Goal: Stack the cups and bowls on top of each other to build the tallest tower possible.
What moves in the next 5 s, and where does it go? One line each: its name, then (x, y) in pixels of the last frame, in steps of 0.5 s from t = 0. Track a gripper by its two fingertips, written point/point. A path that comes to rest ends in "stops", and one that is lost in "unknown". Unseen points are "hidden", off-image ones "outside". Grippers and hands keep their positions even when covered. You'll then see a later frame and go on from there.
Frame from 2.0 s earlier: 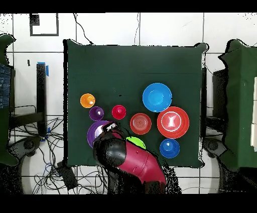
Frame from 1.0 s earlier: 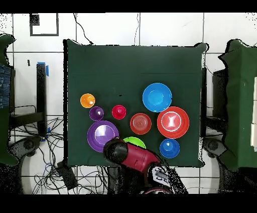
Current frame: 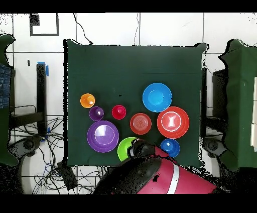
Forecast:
green bowl: (132, 151) (132, 151) (133, 152) (133, 149) (133, 148) stops
robot gripper: (133, 144)/(138, 150) (133, 145)/(138, 150) (133, 145)/(138, 150) (131, 141)/(136, 146) (130, 137)/(134, 143) (128, 134)/(132, 140) (128, 133)/(132, 139) (127, 133)/(131, 139) (125, 132)/(129, 137) (122, 130)/(126, 136) (122, 131)/(127, 137)

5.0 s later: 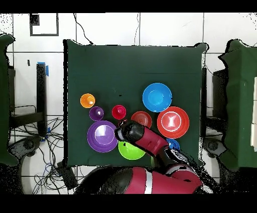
robot gripper: (122, 131)/(127, 137) (123, 132)/(127, 138) (124, 133)/(127, 137) (124, 134)/(126, 136) (125, 133)/(126, 136) (125, 133)/(127, 135) (125, 131)/(127, 133) (125, 131)/(127, 133) (127, 132)/(129, 135) (125, 137)/(127, 139) (128, 133)/(130, 136)

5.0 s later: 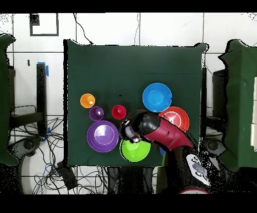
green bowl: (135, 147) (147, 142) (155, 139) (157, 135) (158, 131) (157, 127) (160, 127) (165, 123) (172, 111) (171, 99) (167, 93)
large red bowl: (173, 122) (173, 122) (173, 122) (173, 122) (175, 121) hidden (177, 119) (177, 119) (177, 119) (177, 119) hidden
robot gripper: (128, 133)/(130, 136) (137, 130)/(139, 133) (145, 127)/(147, 129) (148, 124)/(150, 126) (149, 120)/(151, 122) (147, 116)/(149, 118) (151, 115)/(153, 117) (155, 110)/(157, 113) (161, 100)/(163, 102) (160, 88)/(162, 90) (155, 83)/(157, 85)

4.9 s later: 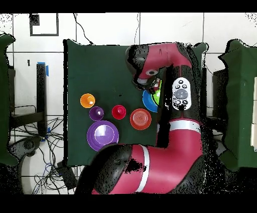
green bowl: (167, 93) hidden hidden hidden hidden hidden hidden hidden (169, 81) (168, 84) (165, 86)
robot gripper: (155, 84)/(157, 86) (151, 81)/(153, 83) (148, 78)/(150, 80) (146, 78)/(148, 80) (148, 75)/(150, 77) (154, 71)/(157, 73) (157, 70)/(160, 72) (158, 72)/(160, 74) (153, 77)/(156, 78) (152, 80)/(155, 81) (149, 83)/(152, 84)

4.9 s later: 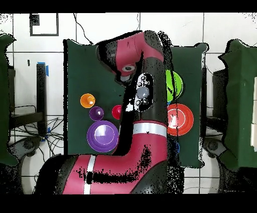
green bowl: (166, 86) (162, 85) (159, 82) (161, 78) (165, 74) (168, 69) (169, 65) (167, 68) (158, 73) (154, 76) (154, 78)
light blue bowl: (157, 98) (157, 98) (157, 98) (157, 98) (157, 98) (157, 98) (157, 98) (157, 98) (157, 98) (157, 102) (157, 103)
robot gripper: (150, 83)/(153, 84) (147, 82)/(150, 83) (143, 80)/(146, 81) (146, 77)/(148, 77) (149, 73)/(151, 73) (151, 69)/(154, 69) (153, 66)/(156, 66) (151, 68)/(154, 68) (143, 74)/(146, 74) (140, 76)/(143, 76) (140, 77)/(143, 78)

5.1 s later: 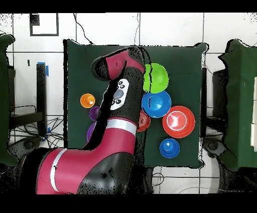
green bowl: (154, 78) (156, 79) (157, 80) (157, 80) (156, 80) (156, 80) (157, 80) (157, 80) (154, 80) (160, 78) (161, 78)
robot gripper: (140, 78)/(143, 78) (141, 78)/(144, 79) (142, 79)/(145, 79) (142, 79)/(145, 79) (142, 78)/(144, 79) (141, 78)/(144, 78) (143, 78)/(145, 79) (140, 78)/(148, 80) (140, 74)/(148, 76) (149, 71)/(157, 74) (151, 71)/(158, 75)

